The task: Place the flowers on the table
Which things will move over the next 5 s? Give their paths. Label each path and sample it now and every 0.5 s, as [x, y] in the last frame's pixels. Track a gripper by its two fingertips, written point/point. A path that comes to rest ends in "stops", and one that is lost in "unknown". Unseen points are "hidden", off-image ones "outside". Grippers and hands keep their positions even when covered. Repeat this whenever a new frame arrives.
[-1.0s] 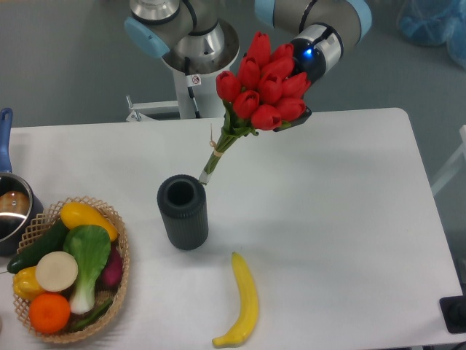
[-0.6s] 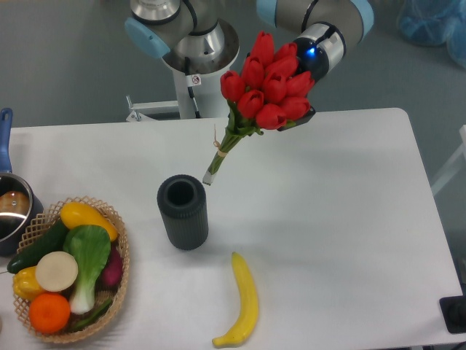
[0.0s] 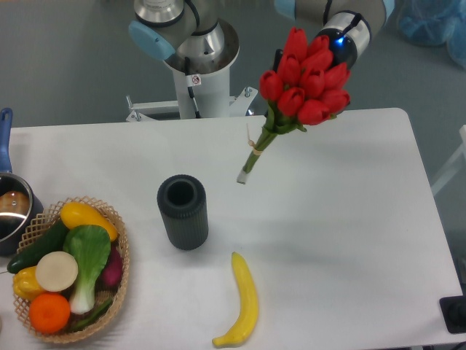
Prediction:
red tulip bouquet: [300, 91] [315, 117] [333, 127] [356, 146] [348, 191] [324, 236] [309, 259] [308, 266] [307, 271] [306, 276] [304, 279]
gripper: [291, 126]/[270, 111] [309, 147]/[287, 136] [333, 148]/[311, 141] [371, 154]/[350, 150] [366, 193]/[348, 186] [336, 246]/[321, 235] [326, 260]/[311, 248] [325, 269]/[310, 258] [323, 273]/[309, 261] [326, 275]/[306, 259] [337, 277]/[306, 250]

